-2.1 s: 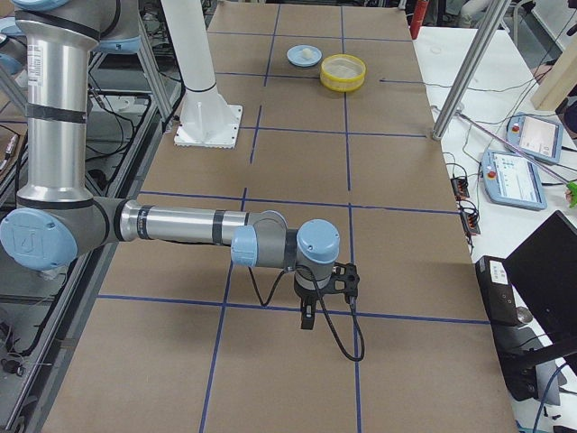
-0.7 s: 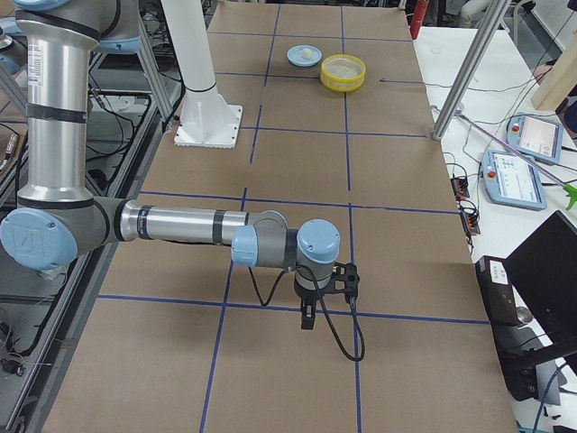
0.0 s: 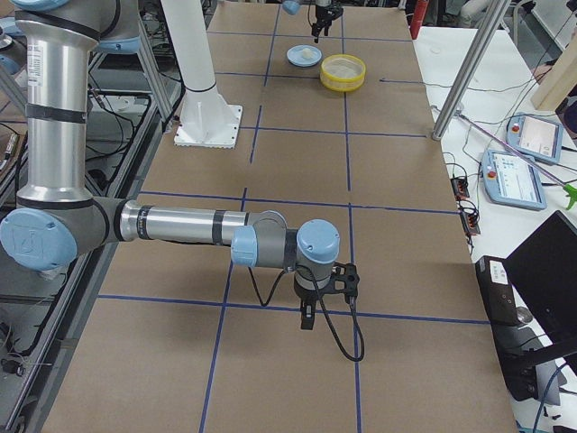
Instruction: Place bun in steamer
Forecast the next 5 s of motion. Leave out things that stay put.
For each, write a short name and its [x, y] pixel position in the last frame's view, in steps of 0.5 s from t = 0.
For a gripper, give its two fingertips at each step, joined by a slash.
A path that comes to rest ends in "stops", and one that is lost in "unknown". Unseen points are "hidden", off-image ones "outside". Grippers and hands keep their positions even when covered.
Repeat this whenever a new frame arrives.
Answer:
white bun: [307, 54] [307, 54] [307, 54] [307, 54] [306, 54] [306, 54] [306, 53] [309, 52] [322, 50] [330, 53] [334, 60]
robot's left gripper: [324, 40]/[315, 46] [315, 49]/[306, 55] [308, 54]/[299, 60] [307, 56]/[298, 61] [308, 58]/[300, 63] [306, 59]/[300, 63] [305, 60]/[302, 62] [306, 58]/[303, 59] [317, 52]/[314, 54] [336, 63]/[335, 65] [338, 70]/[337, 73]

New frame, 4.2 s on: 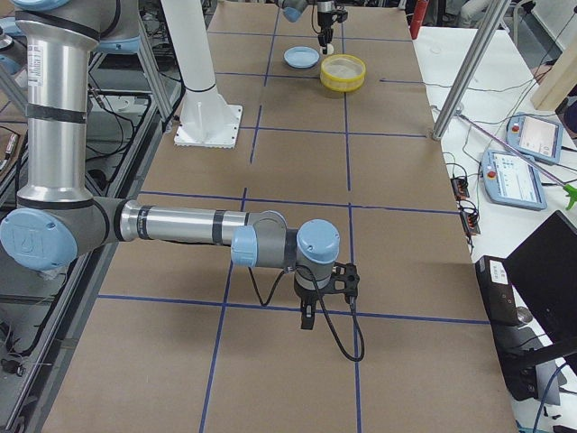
white bun: [328, 49] [332, 56] [336, 64] [339, 70] stops
robot's left gripper: [326, 57]/[324, 58] [338, 67]/[337, 69] [337, 73]/[336, 75] [337, 75]/[336, 78] [338, 74]/[337, 79] [344, 67]/[342, 75] [348, 47]/[347, 56] [342, 21]/[338, 30] outside/[325, 6] outside/[316, 2] outside/[313, 2]

